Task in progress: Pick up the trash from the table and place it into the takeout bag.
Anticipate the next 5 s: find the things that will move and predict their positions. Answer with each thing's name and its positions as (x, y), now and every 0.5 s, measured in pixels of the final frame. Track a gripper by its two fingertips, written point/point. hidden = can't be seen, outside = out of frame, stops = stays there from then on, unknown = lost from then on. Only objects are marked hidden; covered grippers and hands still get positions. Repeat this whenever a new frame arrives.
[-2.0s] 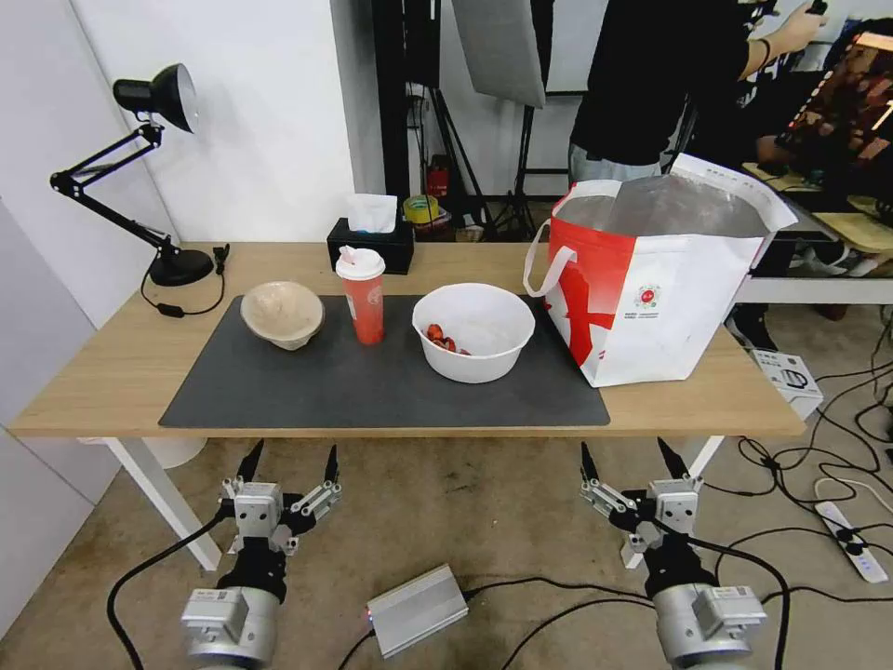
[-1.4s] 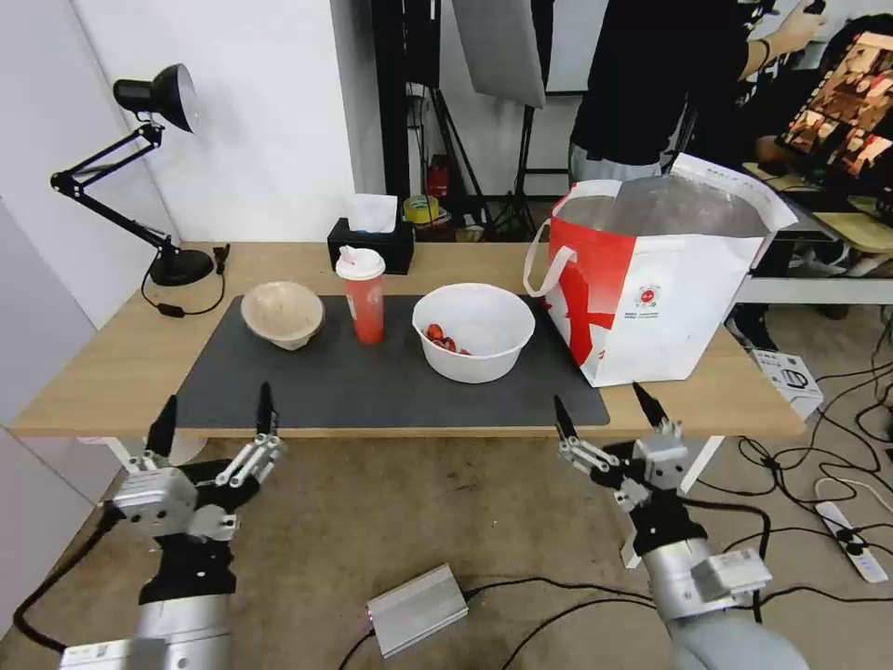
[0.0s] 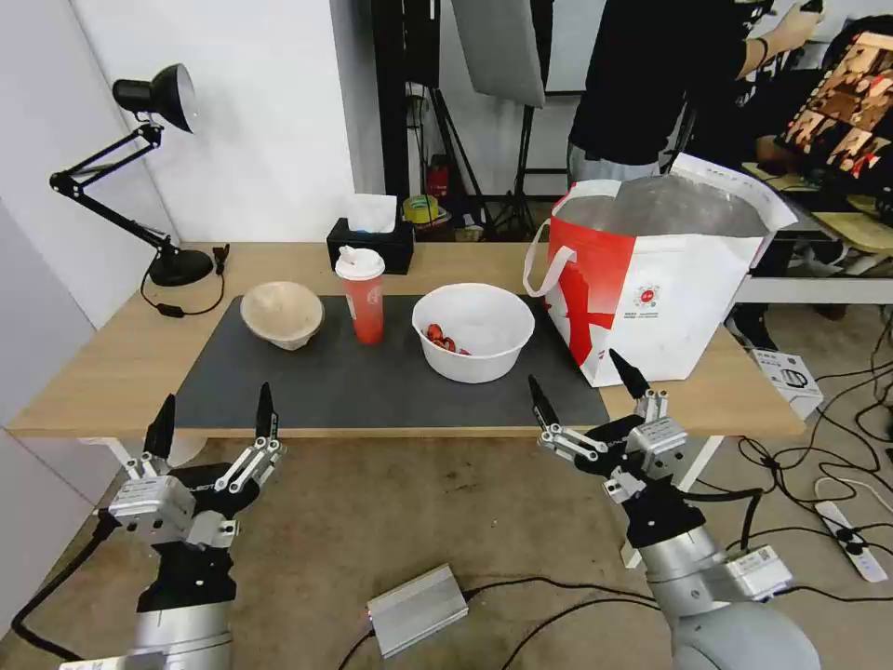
robot's left gripper: (171, 403)/(268, 390) (186, 411)/(279, 398) (203, 424)/(291, 411) (215, 432)/(298, 418) (217, 433)/(300, 419) (216, 434)/(298, 420) (218, 432)/(300, 418) (231, 423)/(313, 413) stops
robot's right gripper: (612, 353)/(532, 379) (611, 349)/(531, 378) (610, 345)/(531, 374) (602, 327)/(525, 361) (578, 286)/(509, 331) (539, 270)/(482, 314) (521, 284)/(473, 330) (532, 302)/(491, 347) (527, 307)/(494, 354) (508, 303)/(483, 354) (492, 302)/(474, 354)

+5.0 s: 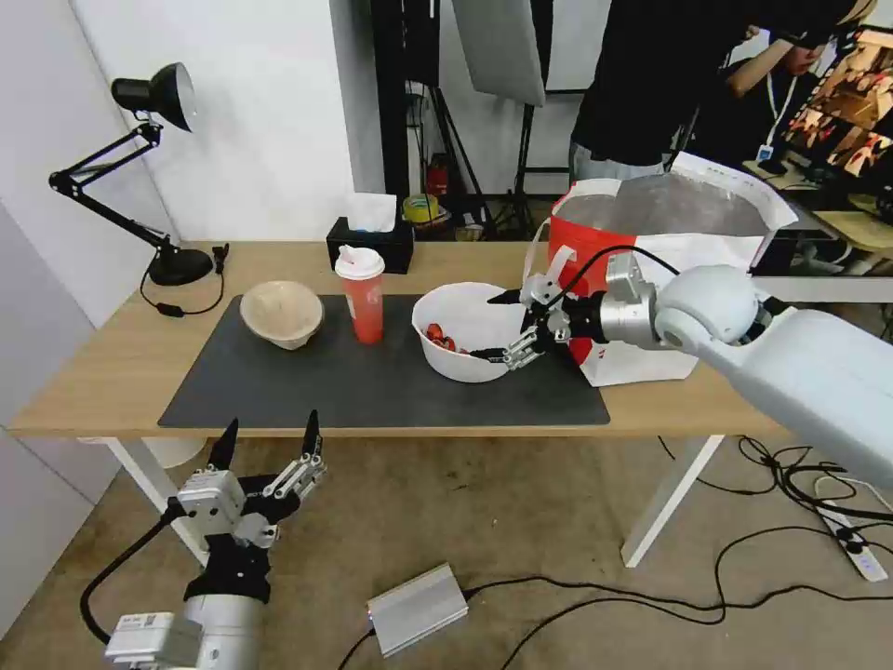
robot's right gripper: (492, 302)/(474, 354) (489, 297)/(474, 349) (482, 302)/(467, 352) (478, 325)/(463, 374) (474, 339)/(461, 389) (475, 338)/(461, 386) (476, 336)/(461, 381) (473, 344)/(461, 376) (464, 360)/(461, 370) (455, 364)/(455, 364) (452, 350)/(451, 350)

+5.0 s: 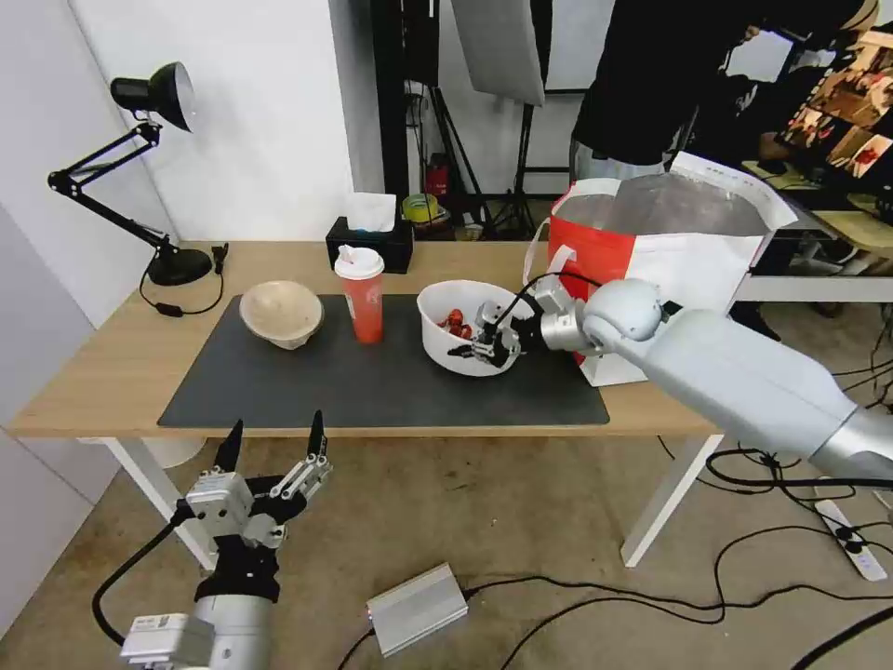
white plastic bowl with food scraps: (476, 327) (474, 297) (464, 266) (453, 233) (446, 199) (444, 174) (443, 149) (470, 145) (504, 147) (569, 154) (618, 173)
robot's right gripper: (452, 350)/(451, 350) (447, 312)/(447, 312) (437, 283)/(437, 283) (426, 244)/(425, 244) (415, 212)/(415, 212) (410, 180)/(410, 180) (408, 158)/(408, 159) (425, 148)/(424, 148) (477, 156)/(477, 156) (540, 161)/(539, 161) (584, 178)/(584, 178)

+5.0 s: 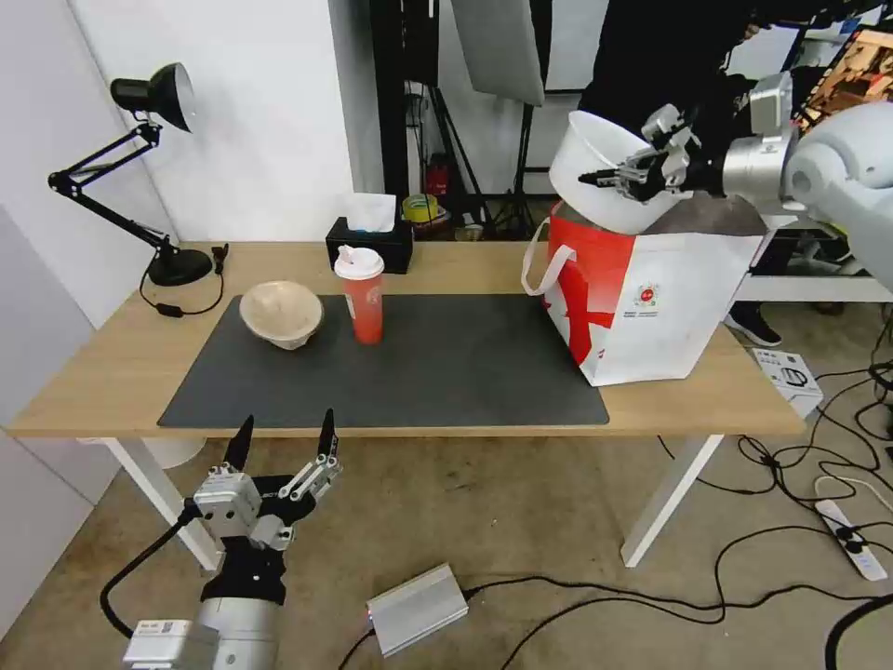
white plastic bowl with food scraps: (618, 173) (627, 191) (624, 214) (619, 233) hidden hidden hidden hidden hidden hidden hidden
robot's right gripper: (584, 178)/(584, 178) (593, 195)/(593, 195) (591, 219)/(591, 220) (597, 206)/(586, 216) (611, 186)/(582, 213) (610, 162)/(575, 194) (609, 161)/(554, 182) (618, 214)/(552, 225) (615, 268)/(547, 278) (612, 345)/(544, 354) (613, 403)/(542, 413)

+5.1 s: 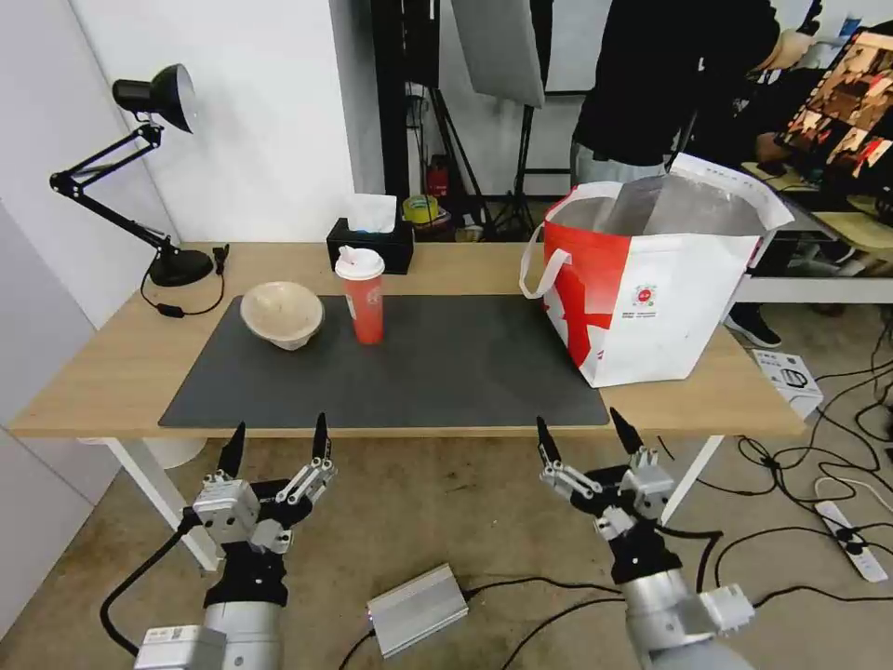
robot's right gripper: (612, 412)/(541, 421) (614, 438)/(542, 447) (621, 435)/(548, 441) (592, 421)/(524, 434) (517, 387)/(458, 422) (480, 343)/(425, 377) (450, 323)/(399, 351) (432, 303)/(381, 325) (425, 299)/(373, 316) (435, 294)/(384, 308) (427, 295)/(377, 308)

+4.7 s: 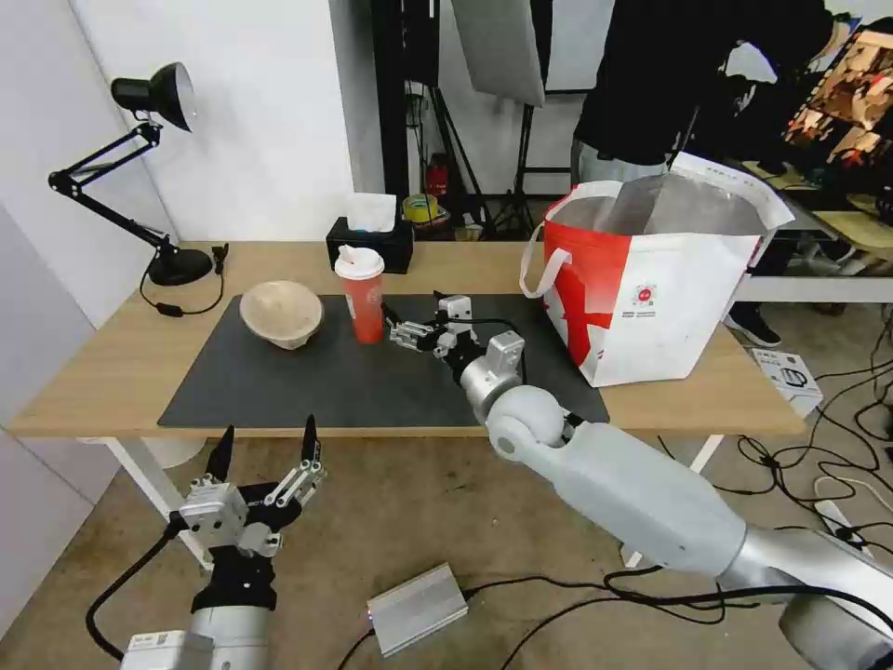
robot's left gripper: (230, 434)/(312, 421) (226, 436)/(308, 422) (232, 438)/(313, 423) (233, 438)/(314, 424) (232, 437)/(313, 422) (234, 437)/(316, 422) (238, 437)/(318, 423) (243, 439)/(323, 425) (248, 439)/(327, 425) (252, 439)/(331, 426) (257, 441)/(336, 428)
robot's right gripper: (433, 293)/(382, 306) (424, 295)/(374, 307) (418, 295)/(369, 305) (405, 293)/(356, 303) (395, 288)/(346, 297) (388, 287)/(341, 296) (385, 289)/(338, 297) (387, 290)/(342, 300) (388, 282)/(345, 292) (377, 284)/(338, 293) (360, 292)/(345, 296)

